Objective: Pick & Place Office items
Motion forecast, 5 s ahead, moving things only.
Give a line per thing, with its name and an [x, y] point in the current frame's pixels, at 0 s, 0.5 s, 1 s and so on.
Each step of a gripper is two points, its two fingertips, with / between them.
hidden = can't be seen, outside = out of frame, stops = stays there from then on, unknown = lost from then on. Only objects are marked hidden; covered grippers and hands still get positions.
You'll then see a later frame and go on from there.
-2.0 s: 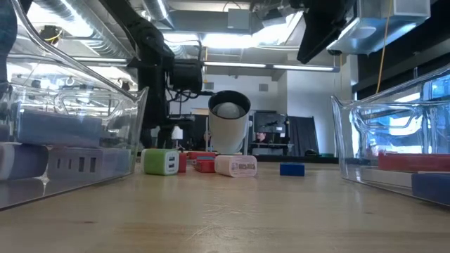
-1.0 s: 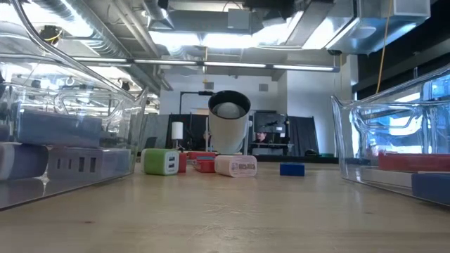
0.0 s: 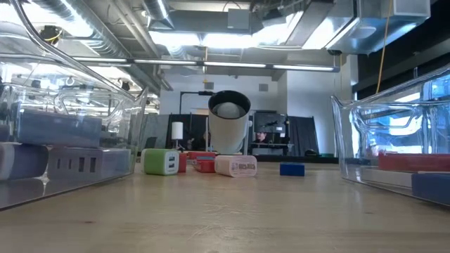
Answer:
red flat box: hidden hidden hidden hidden hidden hidden [412, 17] [427, 76] [434, 116] [427, 146] [416, 160]
robot's left gripper: outside outside outside outside outside outside outside outside outside outside [220, 19]/[228, 0]
robot's right gripper: outside outside outside outside outside outside [402, 23]/[396, 33] [431, 93]/[426, 102] [436, 118]/[431, 126] [424, 81]/[414, 109] [381, 28]/[372, 56]

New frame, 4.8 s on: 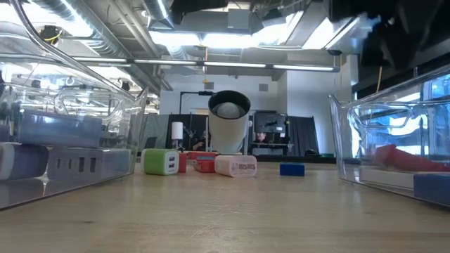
blue flat box: [292, 169] [292, 169] [292, 169] [292, 169] [292, 169] [292, 169] [296, 169] [291, 168] [276, 98] hidden hidden
robot's left gripper: [228, 3]/outside [207, 40]/[217, 25] [179, 45]/[189, 28] [165, 56]/[176, 43] [162, 58]/[174, 46] [162, 58]/[173, 46] [161, 59]/[172, 47] [161, 58]/[172, 48] [161, 59]/[173, 48] [163, 57]/[174, 46] [168, 53]/[180, 40]
robot's right gripper: [417, 35]/[403, 70] [310, 47]/[316, 60] [258, 88]/[275, 98] [250, 132]/[278, 144] [275, 155]/[308, 161] [272, 163]/[306, 169] [275, 171]/[302, 174] [277, 170]/[292, 171] [262, 99]/[275, 105] outside outside

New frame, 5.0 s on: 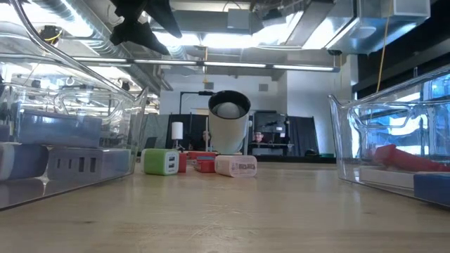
blue flat box: hidden hidden hidden [432, 18] [444, 85] [443, 133] [440, 156] stops
robot's left gripper: [168, 53]/[180, 40] [168, 53]/[180, 39] [169, 52]/[180, 36] [167, 45]/[180, 26] [177, 20]/outside [178, 7]/outside [178, 7]/outside [187, 47]/[202, 25] [197, 105]/[202, 104] [182, 144]/[207, 138] [192, 163]/[217, 156]
robot's right gripper: outside outside outside outside outside outside outside outside/[359, 23] outside/[340, 28] [313, 5]/[332, 33] [315, 6]/[333, 34]

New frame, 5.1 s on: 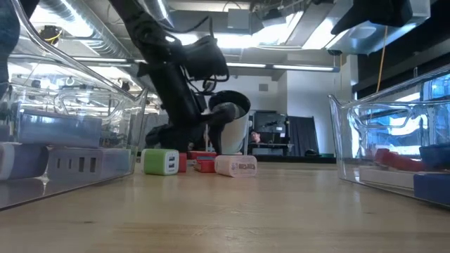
robot's left gripper: [194, 164]/[219, 158] [187, 163]/[205, 162] [196, 157]/[209, 157] [175, 166]/[203, 158] [194, 166]/[221, 154] [199, 167]/[221, 159] [211, 145]/[223, 139] [215, 152]/[222, 154] [210, 164]/[219, 168] [213, 159]/[217, 161] [229, 79]/[234, 78]
robot's right gripper: [316, 5]/[333, 34] [321, 4]/[335, 34] [324, 3]/[337, 34] [320, 6]/[334, 36] [325, 5]/[337, 35] [327, 5]/[337, 36] [325, 6]/[337, 36] [317, 10]/[332, 38] [317, 12]/[330, 39] [317, 12]/[330, 39] [298, 0]/[315, 31]

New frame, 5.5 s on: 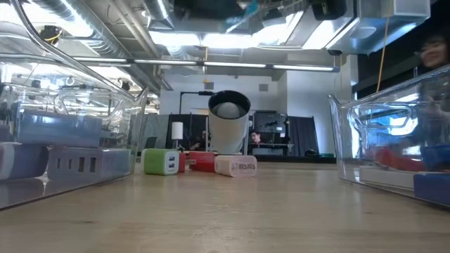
teal flat box: [243, 13] [239, 8] [236, 3] [273, 2] [377, 8] [439, 11] hidden [418, 161] stops
robot's left gripper: [237, 19]/[241, 16] outside outside outside [237, 7]/outside [217, 53]/[231, 34] [202, 77]/[213, 62] [178, 109]/[188, 101] [183, 118]/[190, 112] [183, 158]/[188, 153] [193, 144]/[202, 140]
robot's right gripper: outside/[272, 1] outside/[255, 9] outside/[248, 2] outside outside outside outside outside outside/[418, 20] outside/[396, 29] outside/[389, 32]

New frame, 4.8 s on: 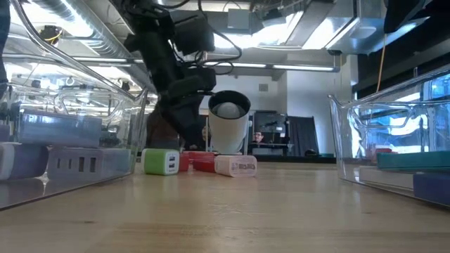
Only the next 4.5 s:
red USB charger: [178, 162] [178, 162] [174, 155] [166, 152] [160, 150] [184, 76] [208, 3] hidden hidden [16, 55]
robot's left gripper: [193, 144]/[200, 142] [176, 151]/[183, 143] [178, 151]/[186, 149] [170, 168]/[181, 169] [167, 165]/[176, 165] [198, 119]/[203, 115] outside outside outside [14, 78]/[15, 65]
robot's right gripper: outside/[390, 32] outside/[388, 32] outside/[386, 33] outside/[385, 32] outside/[385, 33] [363, 1]/[376, 35] [334, 10]/[348, 37] outside/[318, 15] outside/[315, 8] outside/[313, 9]

